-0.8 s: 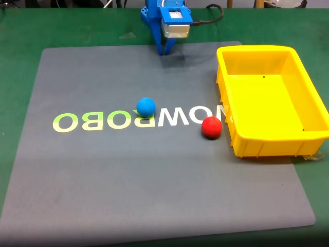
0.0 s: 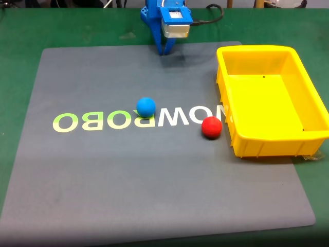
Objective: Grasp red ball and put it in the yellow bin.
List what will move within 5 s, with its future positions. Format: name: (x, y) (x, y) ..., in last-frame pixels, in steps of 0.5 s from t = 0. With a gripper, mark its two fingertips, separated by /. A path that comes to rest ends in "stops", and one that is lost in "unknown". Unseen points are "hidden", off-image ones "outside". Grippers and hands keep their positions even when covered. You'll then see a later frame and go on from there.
red ball: (212, 127) (212, 127) (212, 127) (212, 127) (212, 127) (212, 127) (211, 127) (200, 131) (201, 126) (221, 77) (259, 39)
blue robot gripper: (161, 55)/(166, 54) (168, 52)/(194, 47) (173, 60)/(215, 52) (173, 95)/(215, 86) (173, 117)/(216, 107) (179, 129)/(218, 119) (187, 136)/(223, 128) (190, 138)/(210, 132) (191, 134)/(211, 127) (209, 86)/(232, 76) (248, 50)/(269, 37)

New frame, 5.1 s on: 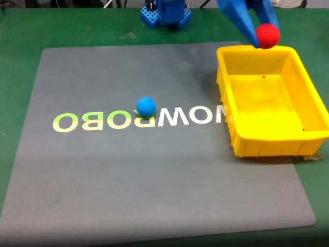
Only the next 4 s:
red ball: (267, 36) (261, 74) (268, 100) (282, 107) (288, 107) stops
blue robot gripper: (257, 47)/(277, 34) (265, 45)/(295, 30) (261, 43)/(295, 28) (213, 46)/(229, 39) (173, 54)/(178, 52) (165, 56)/(170, 56) (162, 55)/(168, 55) stops

